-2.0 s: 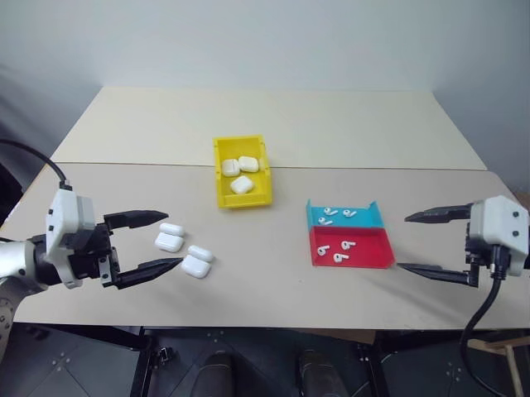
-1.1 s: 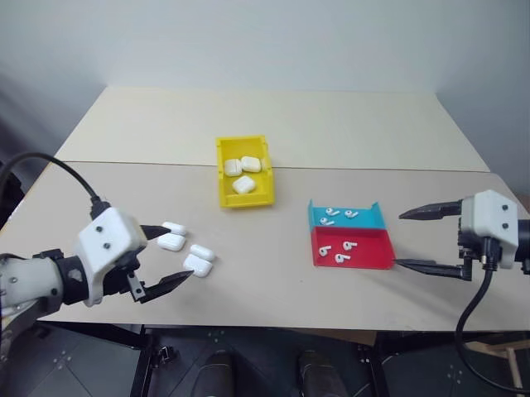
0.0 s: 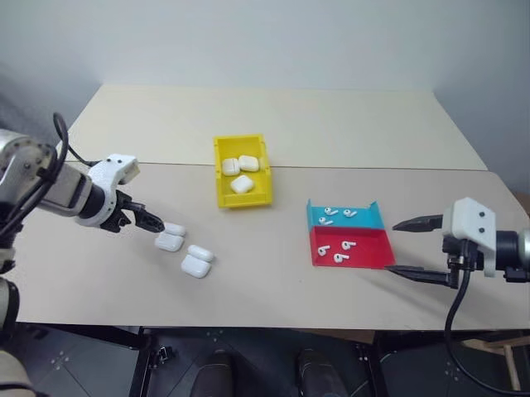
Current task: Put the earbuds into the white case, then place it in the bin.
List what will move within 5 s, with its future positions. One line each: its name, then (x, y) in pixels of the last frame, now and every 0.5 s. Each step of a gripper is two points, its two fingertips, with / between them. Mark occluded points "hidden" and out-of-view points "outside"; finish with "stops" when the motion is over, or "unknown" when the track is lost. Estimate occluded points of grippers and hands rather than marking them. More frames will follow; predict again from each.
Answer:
white earbud case: (171, 237) (171, 237) (171, 237) (171, 236) (170, 222) (165, 189) (228, 185) (250, 230) (249, 256) stops
left gripper: (159, 222)/(164, 228) (168, 227)/(176, 238) (171, 227)/(182, 241) (172, 227)/(184, 242) (171, 216)/(184, 231) (166, 187)/(180, 202) (222, 180)/(246, 200) (247, 217)/(268, 249) (259, 239)/(263, 278) stops
right gripper: (393, 228)/(384, 267) (393, 227)/(384, 265) (394, 229)/(385, 266) (395, 232)/(385, 268) (396, 231)/(385, 268) (398, 226)/(386, 263) (388, 203)/(386, 247) (356, 235)/(362, 265) (344, 242)/(346, 264) (340, 248)/(340, 265) (341, 249)/(341, 265)

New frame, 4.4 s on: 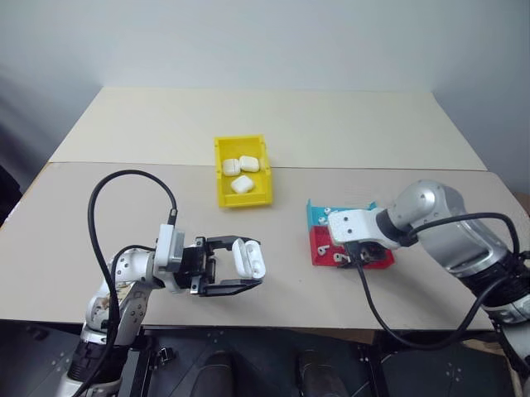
white earbud case: (248, 259) (250, 259) (252, 260) (253, 260) (254, 257) (256, 249) (258, 241) (289, 230) (297, 230) stops
white earbud: (340, 258) (340, 258) (340, 258) (340, 258) (340, 250) (338, 229) (336, 208) (338, 170) (313, 192) (302, 210) (301, 215)
left gripper: (259, 242)/(262, 281) (261, 243)/(263, 281) (262, 243)/(265, 281) (263, 243)/(266, 281) (264, 240)/(268, 278) (265, 232)/(271, 270) (267, 224)/(273, 262) (297, 212)/(301, 257) (304, 211)/(309, 258) stops
right gripper: (340, 247)/(340, 265) (341, 249)/(341, 265) (341, 251)/(341, 264) (342, 253)/(341, 263) (341, 245)/(340, 254) (340, 223)/(338, 234) (339, 201)/(336, 213) (332, 161)/(329, 180) (305, 183)/(305, 203) (297, 200)/(296, 219) (296, 205)/(296, 223)

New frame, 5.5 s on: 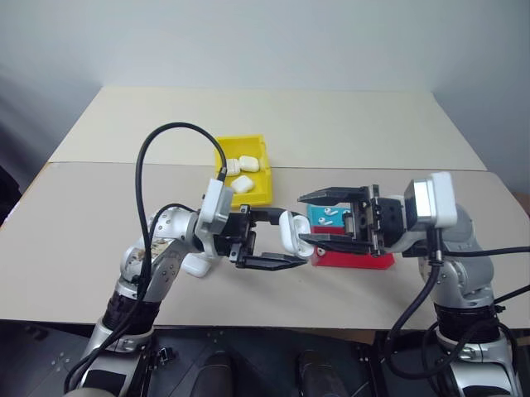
white earbud case: (296, 235) (274, 236) (252, 256) (246, 262) (250, 261) (251, 259) (251, 259) (253, 259) (267, 238) (285, 232) (298, 227)
white earbud: hidden (283, 206) (294, 200) (298, 198) stops
white earbud: hidden (348, 245) (348, 245) (348, 245) (348, 245) (348, 245) (347, 246) (348, 246) (337, 223) (329, 203) (316, 195)
left gripper: (304, 216)/(307, 261) (280, 218)/(284, 259) (259, 240)/(260, 278) (253, 246)/(255, 283) (258, 245)/(259, 282) (258, 243)/(261, 280) (258, 242)/(261, 280) (260, 242)/(263, 279) (275, 220)/(279, 261) (292, 213)/(296, 257) (305, 207)/(310, 254)
right gripper: (298, 199)/(298, 237) (312, 200)/(308, 231) (335, 217)/(335, 243) (347, 230)/(351, 252) (347, 235)/(351, 255) (346, 238)/(350, 253) (346, 242)/(348, 250) (347, 242)/(349, 250) (338, 217)/(338, 228) (326, 195)/(326, 210) (311, 184)/(311, 204)

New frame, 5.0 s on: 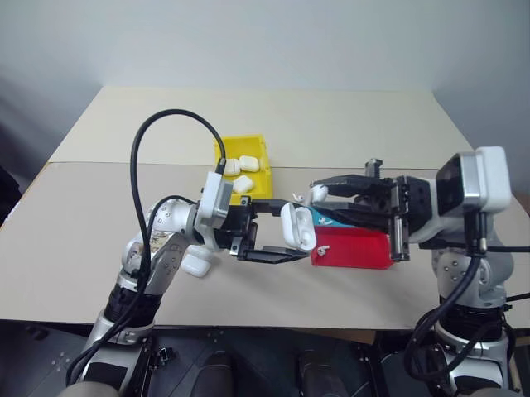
white earbud case: (298, 227) (299, 228) (298, 229) (297, 231) (279, 248) (265, 263) (266, 260) (267, 259) (267, 259) (268, 258) (285, 240)
white earbud: (316, 195) (305, 212) (302, 213) (302, 220) (282, 237) (266, 251) (267, 248) (267, 247) (267, 247) (269, 246) (286, 228)
white earbud: hidden (349, 213) hidden (349, 213) (348, 213) (346, 213) (345, 212) (344, 212) (344, 212) (343, 210) (351, 160)
left gripper: (305, 207)/(310, 254) (306, 208)/(310, 255) (305, 208)/(309, 256) (304, 211)/(307, 257) (286, 230)/(289, 271) (271, 245)/(275, 283) (273, 242)/(278, 280) (273, 241)/(278, 279) (273, 241)/(278, 279) (274, 240)/(280, 277) (291, 222)/(297, 262)
right gripper: (311, 184)/(311, 204) (301, 201)/(300, 220) (299, 203)/(297, 222) (300, 201)/(301, 237) (320, 198)/(322, 223) (337, 197)/(341, 213) (341, 204)/(345, 218) (342, 206)/(345, 219) (343, 208)/(344, 216) (342, 207)/(344, 215) (351, 156)/(348, 167)

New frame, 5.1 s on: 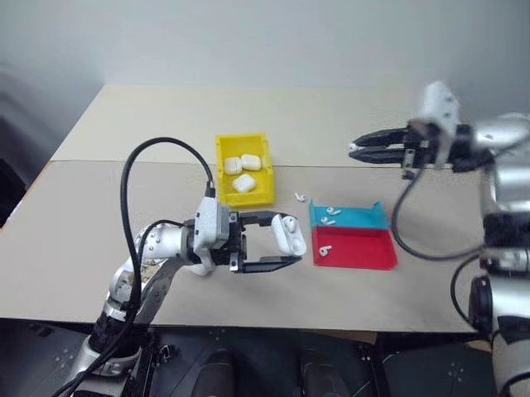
white earbud case: (289, 236) (306, 215) (308, 214) (309, 214) (310, 213) (309, 213) (311, 215) (316, 217) (316, 215) (309, 195) (252, 145)
white earbud: (290, 224) (308, 203) (310, 202) (312, 201) (313, 201) (311, 202) (310, 203) hidden hidden hidden hidden
white earbud: (354, 148) (378, 179) (356, 193) (333, 207) (318, 217) (317, 220) (318, 222) (323, 224) hidden hidden hidden
left gripper: (296, 218)/(301, 258) (314, 197)/(320, 238) (315, 196)/(321, 238) (316, 195)/(322, 238) (316, 194)/(323, 237) (315, 195)/(320, 237) (316, 197)/(322, 238) (319, 198)/(325, 239) (316, 199)/(322, 237) (304, 179)/(319, 215) (242, 141)/(263, 152)
right gripper: (353, 143)/(349, 155) (374, 170)/(372, 188) (353, 184)/(350, 202) (332, 199)/(328, 216) (320, 209)/(315, 227) (322, 211)/(315, 236) (323, 198)/(319, 222) (290, 213)/(288, 220) (300, 216)/(299, 221) (328, 164)/(326, 169) (341, 175)/(340, 179)

